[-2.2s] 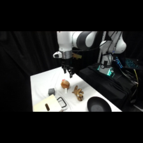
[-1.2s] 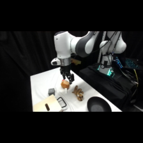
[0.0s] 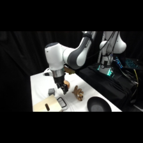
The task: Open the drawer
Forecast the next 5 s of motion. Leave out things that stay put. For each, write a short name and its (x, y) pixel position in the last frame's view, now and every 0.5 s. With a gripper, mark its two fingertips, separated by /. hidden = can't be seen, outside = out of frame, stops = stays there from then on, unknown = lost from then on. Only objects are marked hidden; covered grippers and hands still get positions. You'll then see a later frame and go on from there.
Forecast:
gripper: (59, 88)/(65, 94) (57, 90)/(63, 97) (56, 91)/(62, 97) (56, 91)/(61, 97) (57, 92)/(63, 98) (59, 93)/(64, 99) (59, 94)/(65, 101) (59, 95)/(64, 102) (58, 96)/(64, 102) (58, 97)/(63, 103) (58, 98)/(63, 104)

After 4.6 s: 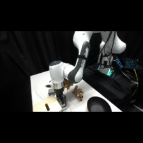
wooden drawer with red front and black handle: (54, 106) (54, 106) (55, 106) (56, 106) (58, 105) (59, 104) (61, 103) (63, 102) stops
gripper: (58, 97)/(63, 104) (58, 98)/(63, 104) (58, 96)/(62, 103) (59, 95)/(64, 101) (60, 94)/(65, 100) (61, 92)/(66, 98) (63, 91)/(68, 96) (65, 90)/(70, 95) (66, 90)/(71, 95) (66, 90)/(71, 95) (66, 87)/(72, 92)

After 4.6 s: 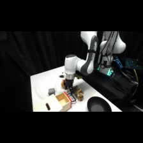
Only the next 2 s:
gripper: (66, 89)/(71, 95) (66, 86)/(72, 91) (68, 80)/(74, 85) (70, 76)/(76, 81) (71, 75)/(77, 80)

